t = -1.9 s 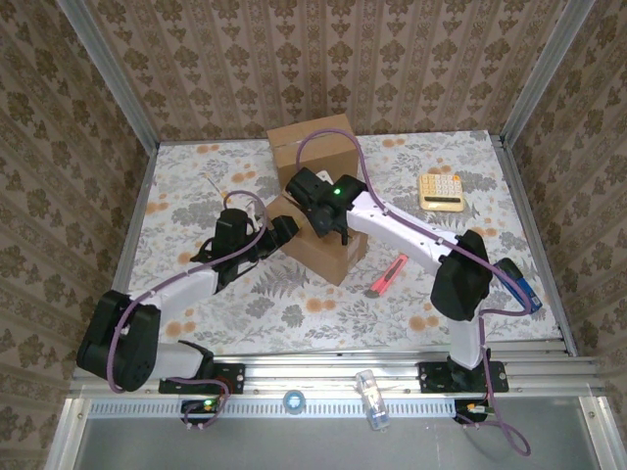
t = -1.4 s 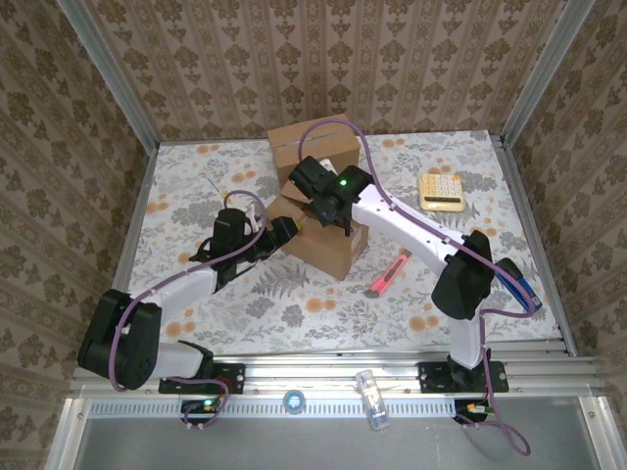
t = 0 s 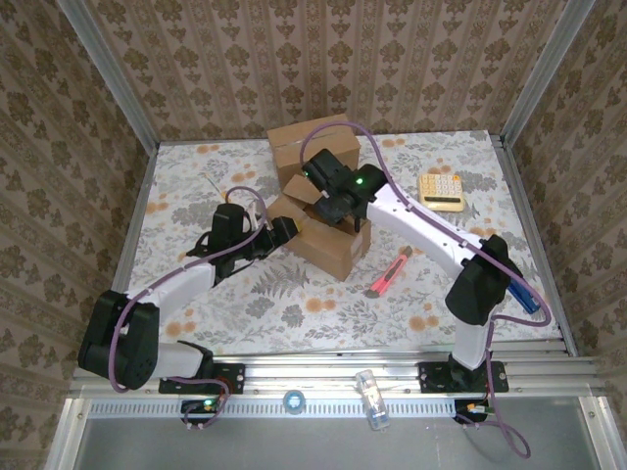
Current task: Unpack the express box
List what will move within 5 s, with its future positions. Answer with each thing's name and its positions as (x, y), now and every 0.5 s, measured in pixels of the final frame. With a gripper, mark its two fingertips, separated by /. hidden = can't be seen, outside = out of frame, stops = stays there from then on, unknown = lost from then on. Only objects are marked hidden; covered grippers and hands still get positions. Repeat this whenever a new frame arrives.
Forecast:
cardboard box with loose flaps: (319, 231) (317, 233) (313, 230) (307, 225) (305, 223) (304, 222) (306, 224) (312, 230) stops
brown teddy bear: hidden hidden hidden hidden hidden hidden (309, 214) (316, 217) (317, 218) (317, 219) (315, 225)
robot's left gripper: (281, 241)/(297, 229) (280, 241)/(296, 229) (277, 239)/(294, 227) (275, 239)/(292, 226) (273, 239)/(290, 226) (271, 239)/(289, 226) (269, 249)/(286, 237) (268, 244)/(290, 233) (267, 230)/(290, 221) (263, 233)/(286, 224) (262, 245)/(285, 235)
robot's right gripper: (331, 207)/(354, 186) (319, 216)/(336, 187) (313, 209)/(324, 185) (301, 186)/(309, 171) (297, 194)/(302, 181) (296, 184)/(296, 184) (311, 171)/(311, 171) (314, 189)/(326, 178) (320, 196)/(332, 183) (327, 192)/(327, 191) (333, 207)/(333, 207)

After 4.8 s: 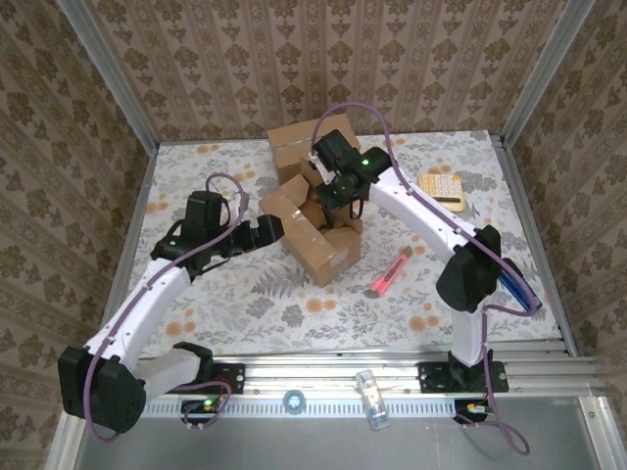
cardboard box with loose flaps: (315, 228) (312, 241) (308, 247) (306, 247) (302, 247) (298, 248) (298, 251) (299, 253) (303, 253) (306, 253) (313, 251)
brown teddy bear: (317, 220) (312, 233) (308, 239) hidden hidden hidden hidden (298, 246) (296, 246) (298, 246) (305, 244)
robot's left gripper: (258, 239)/(283, 230) (269, 244)/(290, 234) (261, 215)/(291, 216) (269, 229)/(304, 241) (263, 228)/(287, 239) (274, 232)/(274, 232) (267, 237)/(267, 237) (267, 240)/(267, 240) (254, 241)/(254, 241) (252, 239)/(274, 242) (284, 184)/(321, 205)
robot's right gripper: (331, 197)/(332, 197) (337, 226)/(337, 226) (328, 227)/(329, 227) (329, 228)/(329, 228) (329, 228)/(329, 228) (327, 225)/(328, 226) (328, 227)/(328, 227) (329, 230)/(330, 230) (333, 235)/(334, 235) (333, 235)/(334, 235) (336, 230)/(337, 230)

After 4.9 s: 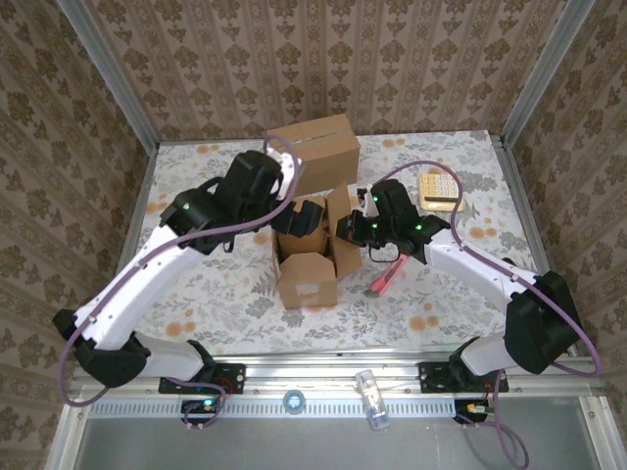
cardboard box with loose flaps: (312, 251) (316, 251) (321, 252) (322, 251) (322, 251) (325, 236) stops
brown teddy bear: (304, 244) (310, 244) (316, 245) (316, 245) (315, 244) (316, 235) stops
robot's left gripper: (275, 194)/(313, 211) (307, 198)/(326, 223) (300, 209)/(314, 236) (297, 203)/(306, 222) (296, 203)/(296, 203) (291, 192)/(291, 192) (288, 196)/(288, 197) (288, 195)/(288, 196) (290, 199)/(290, 199) stops
robot's right gripper: (336, 231)/(336, 231) (344, 226)/(344, 226) (344, 226)/(344, 226) (344, 228)/(344, 228) (344, 228)/(344, 228) (343, 218)/(345, 218) (346, 216)/(360, 210) (347, 227)/(347, 227) (317, 238)/(317, 238) (315, 236)/(315, 236) (321, 238)/(321, 238)

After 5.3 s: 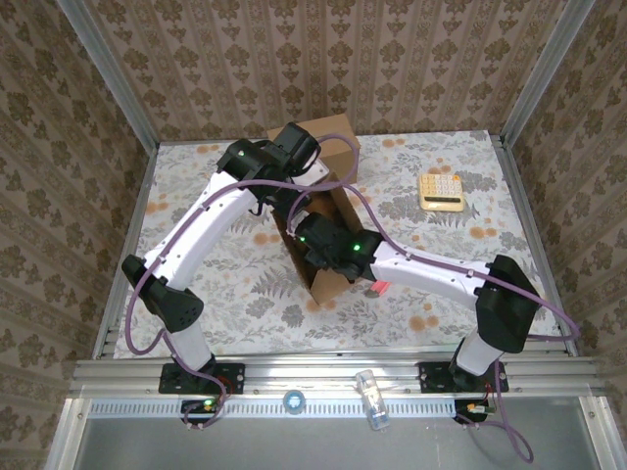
cardboard box with loose flaps: (323, 238) (319, 233) (321, 233) (321, 233) (320, 233) (312, 238) (310, 242) (298, 230) (285, 219) (284, 207) (296, 203)
brown teddy bear: (318, 235) (316, 232) (317, 232) (316, 233) (315, 233) (310, 230) (312, 221) (330, 203) (375, 189) (424, 184) (457, 230)
robot's left gripper: (291, 201)/(291, 202) (288, 198)/(288, 198) (288, 199)/(289, 199) (289, 205)/(289, 205) (280, 204)/(281, 205) (271, 205)/(271, 205) (264, 210)/(265, 210) (256, 211)/(256, 211) (230, 208)/(230, 208) (233, 204)/(234, 204) (242, 201)/(243, 201)
robot's right gripper: (315, 245)/(326, 231) (307, 247)/(328, 229) (320, 237)/(320, 237) (326, 239)/(326, 239) (324, 235)/(324, 235) (325, 231)/(325, 231) (333, 226)/(333, 226) (345, 214)/(345, 214) (391, 191)/(391, 191) (437, 190)/(437, 190) (471, 220)/(471, 220)

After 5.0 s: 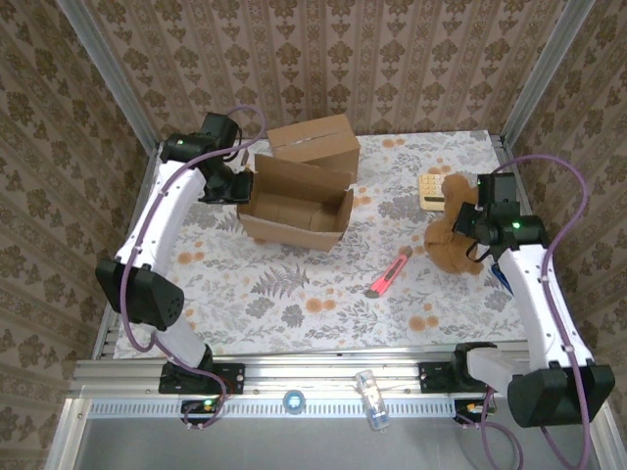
cardboard box with loose flaps: (296, 203) (299, 199) (301, 199) (303, 199) (305, 199) (309, 197) (321, 188) (347, 182) (371, 181) (380, 173) (384, 160)
brown teddy bear: (457, 230) (454, 262) stops
robot's left gripper: (242, 201)/(243, 201) (244, 198)/(245, 198) (246, 197)/(246, 197) (249, 198)/(249, 198) (251, 198)/(252, 198) (255, 199)/(255, 199) (234, 191)/(271, 190) (230, 197)/(266, 196) (229, 202)/(264, 201) (229, 204)/(264, 204) (227, 207)/(265, 206)
robot's right gripper: (471, 219)/(471, 219) (459, 255)/(459, 255) (441, 250)/(475, 256) (407, 210)/(446, 215) (356, 211)/(388, 216) (354, 210)/(361, 211) (362, 186)/(363, 186) (393, 168)/(393, 168) (415, 169)/(416, 169) (432, 165)/(433, 165) (422, 157)/(441, 160)

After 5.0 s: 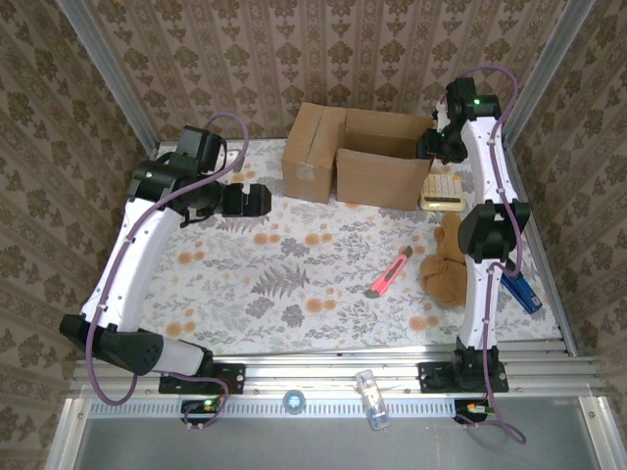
taped cardboard box: (313, 153) (313, 153) (313, 153) (313, 153) (313, 153) (313, 153) (314, 152) (315, 152) (311, 158) (308, 173) (312, 196)
robot's left gripper: (227, 207)/(265, 206) (234, 201)/(271, 200) (260, 159)/(291, 156) (274, 147)/(301, 143) (278, 146)/(303, 142) (283, 149)/(307, 145) (285, 150)/(308, 145) (288, 150)/(308, 146) (287, 158)/(305, 154) (285, 183)/(304, 178) (293, 220)/(315, 216)
robot's right gripper: (422, 157)/(441, 160) (421, 144)/(456, 148) (411, 165)/(437, 165) (320, 180)/(338, 183) (314, 164)/(331, 169) (313, 163)/(330, 168) (315, 163)/(335, 169) (312, 160)/(333, 167) (314, 161)/(333, 167) (317, 180)/(336, 185) (327, 205)/(348, 209)

